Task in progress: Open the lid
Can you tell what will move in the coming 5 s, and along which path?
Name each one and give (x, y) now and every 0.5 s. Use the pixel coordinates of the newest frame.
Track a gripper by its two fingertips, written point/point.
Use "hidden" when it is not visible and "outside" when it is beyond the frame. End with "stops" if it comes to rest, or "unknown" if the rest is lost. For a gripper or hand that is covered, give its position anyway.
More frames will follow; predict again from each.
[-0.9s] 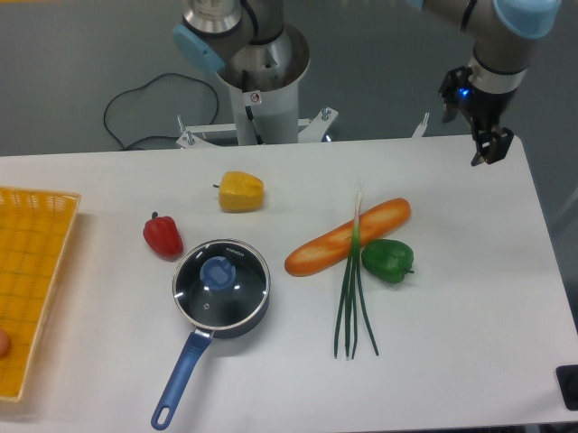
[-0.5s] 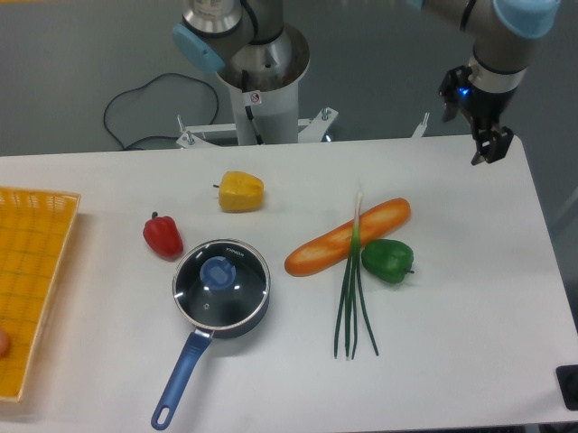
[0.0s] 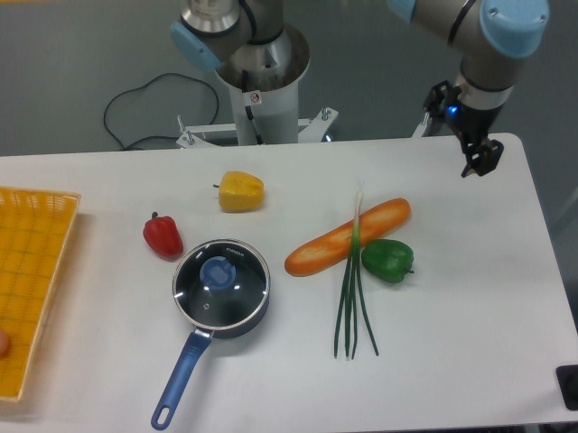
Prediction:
gripper: (465, 172)/(433, 134) (451, 180)/(416, 144) (435, 196)/(395, 163) (411, 213)/(371, 180) (385, 227)/(342, 195) (355, 241)/(310, 211) (301, 252)/(260, 219) (257, 268)/(215, 238) (243, 276)/(201, 247) (246, 289)/(206, 260) (236, 291)/(197, 262)

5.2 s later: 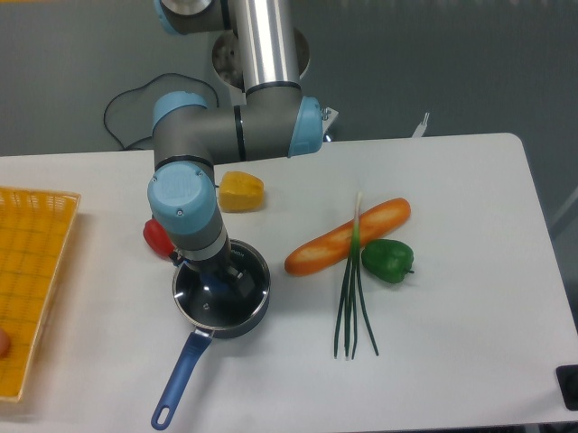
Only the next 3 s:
glass pot lid with blue knob: (221, 284) (221, 284) (221, 283) (223, 282) (240, 279) (273, 274) (296, 266)
gripper: (236, 290)/(197, 262) (235, 287)/(195, 261) (229, 287)/(200, 269) (229, 287)/(206, 273) (240, 281)/(219, 266) (275, 278)/(256, 261) (307, 268)/(288, 249)

